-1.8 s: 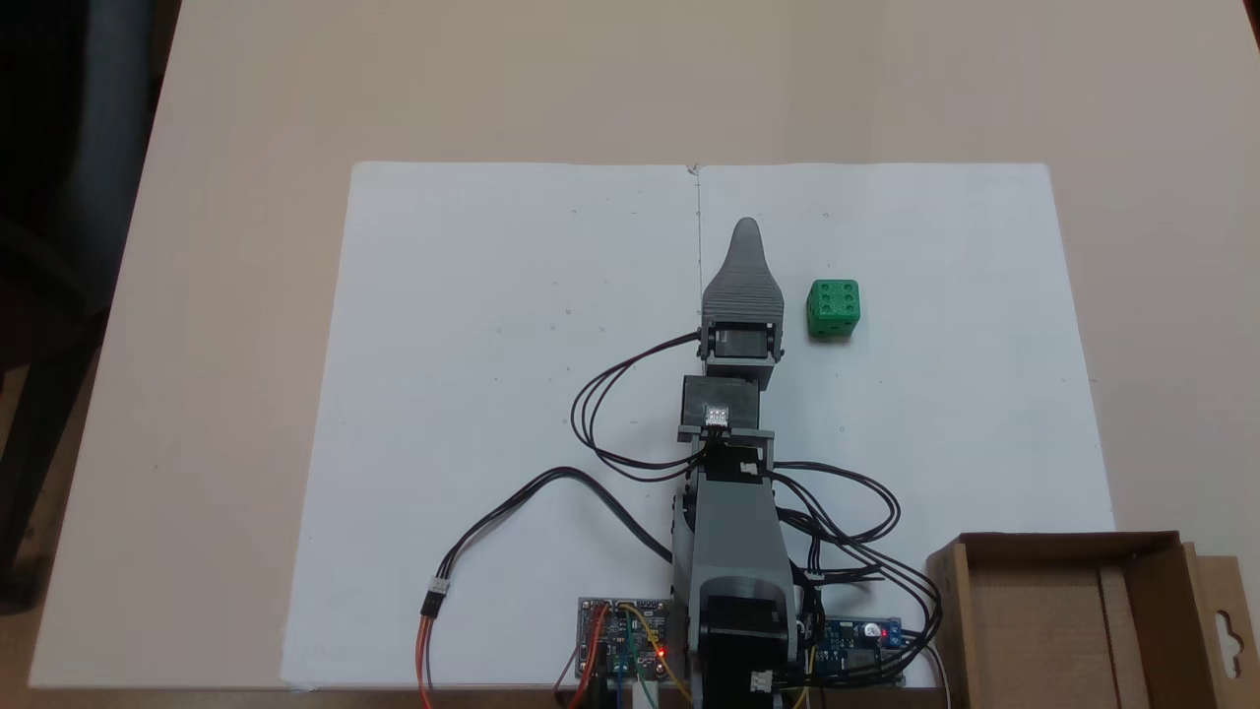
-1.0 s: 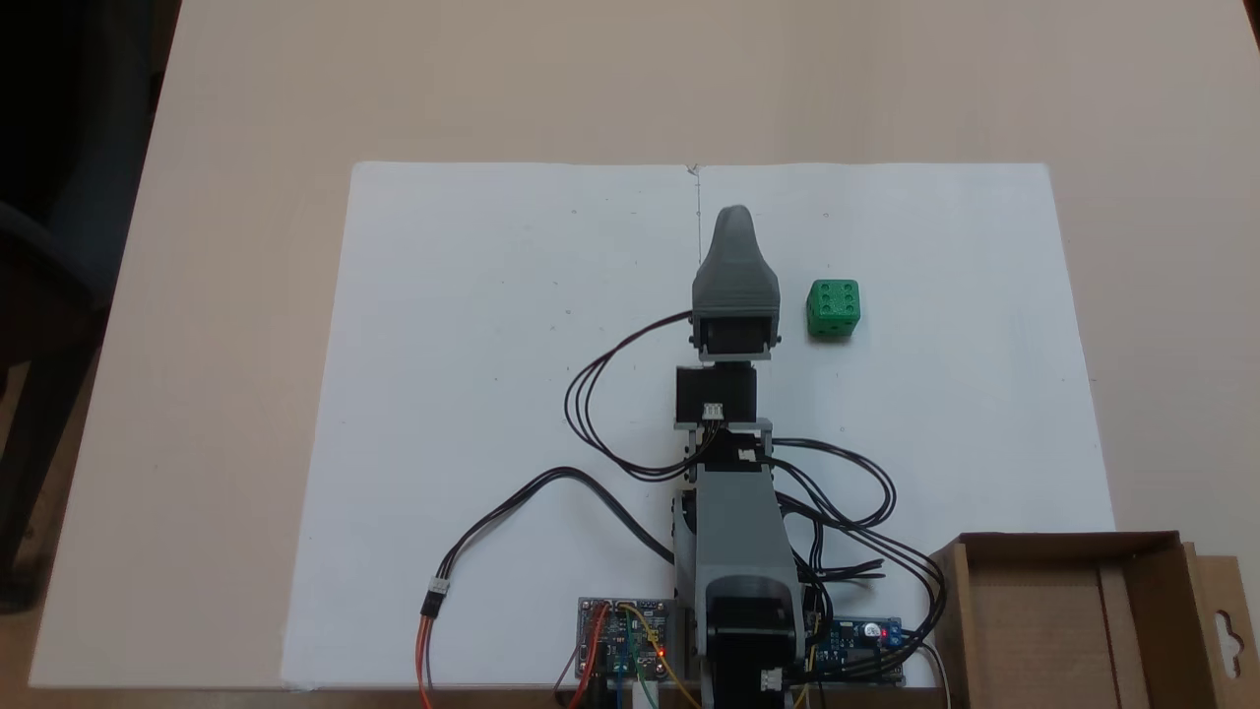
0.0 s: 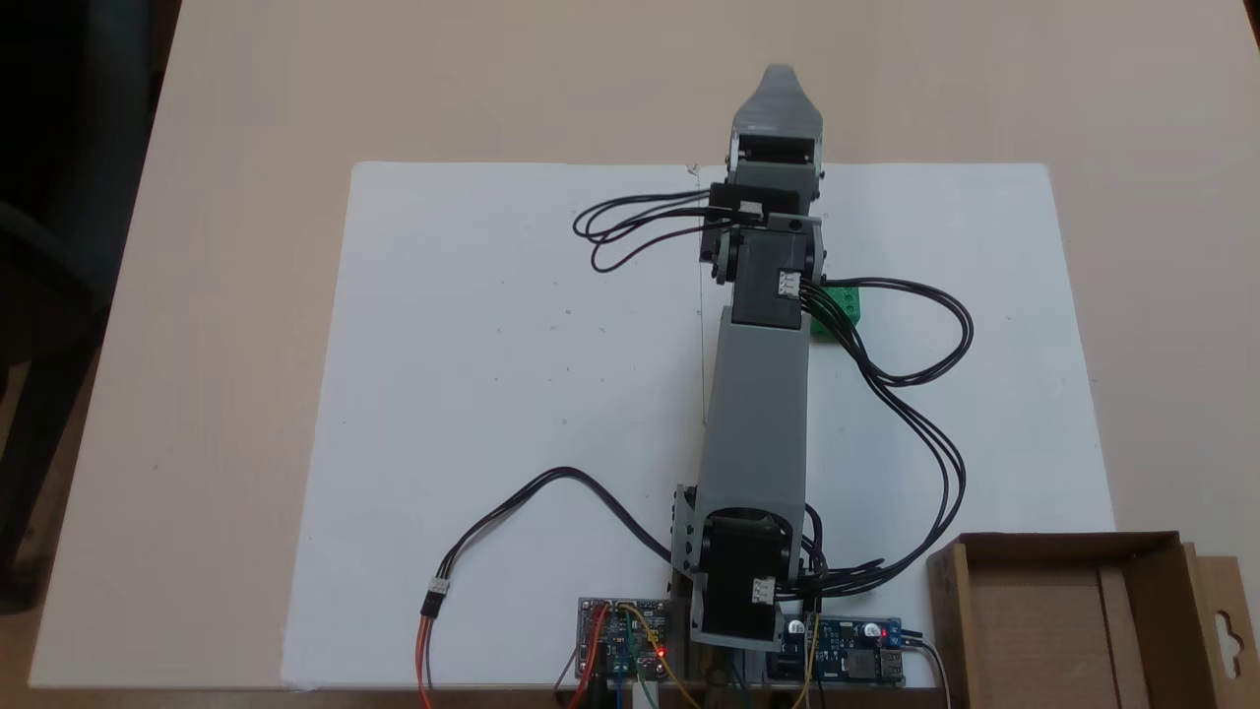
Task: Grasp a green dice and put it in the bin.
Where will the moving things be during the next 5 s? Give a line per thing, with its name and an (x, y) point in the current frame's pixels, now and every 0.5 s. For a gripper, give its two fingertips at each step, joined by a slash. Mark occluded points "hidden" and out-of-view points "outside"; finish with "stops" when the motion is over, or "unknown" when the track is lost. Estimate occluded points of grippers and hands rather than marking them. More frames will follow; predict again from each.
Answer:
gripper: (789, 15)/(771, 86) (851, 218)/(813, 281) (918, 204)/(858, 255) (950, 209)/(883, 253) (926, 172)/(864, 222) (926, 185)/(860, 225) (920, 183)/(856, 223) (907, 205)/(847, 244) (906, 196)/(850, 238) (900, 203)/(846, 246) (896, 210)/(843, 252)

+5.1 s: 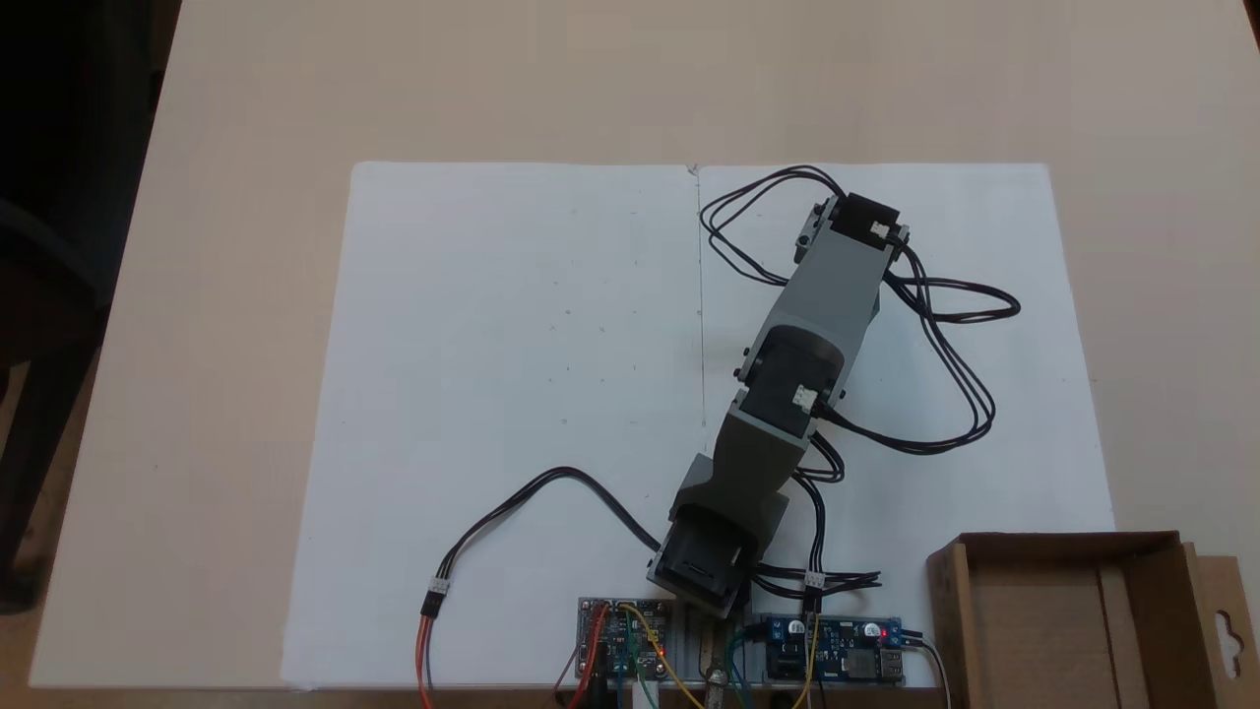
gripper: (896, 210)/(843, 252) (894, 221)/(845, 259) (878, 235)/(844, 261) (882, 227)/(848, 253) (888, 231)/(861, 250) (890, 229)/(862, 248) (1079, 208)/(1040, 230) outside/(1210, 430) (1236, 624)/(1187, 607) outside/(1176, 589) outside

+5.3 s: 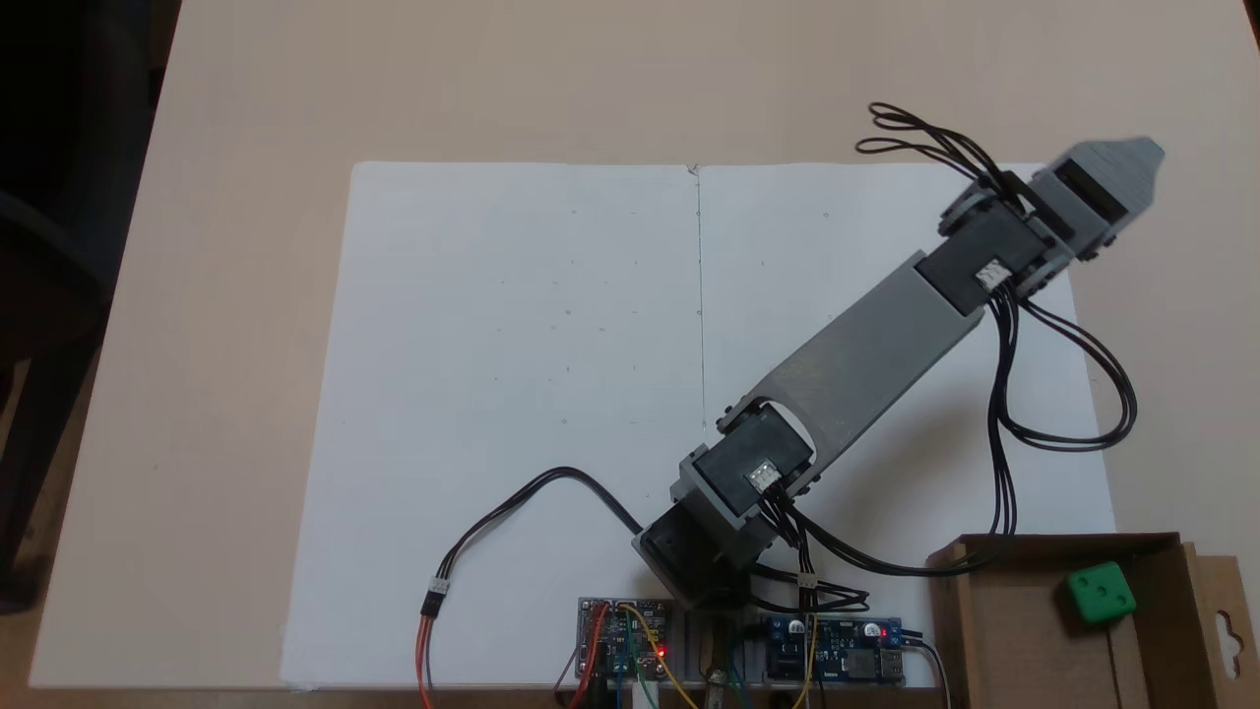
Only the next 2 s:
gripper: (1194, 72)/(1123, 140) outside (691, 20)/(685, 93) (710, 88)/(700, 142) (733, 151)/(721, 194)

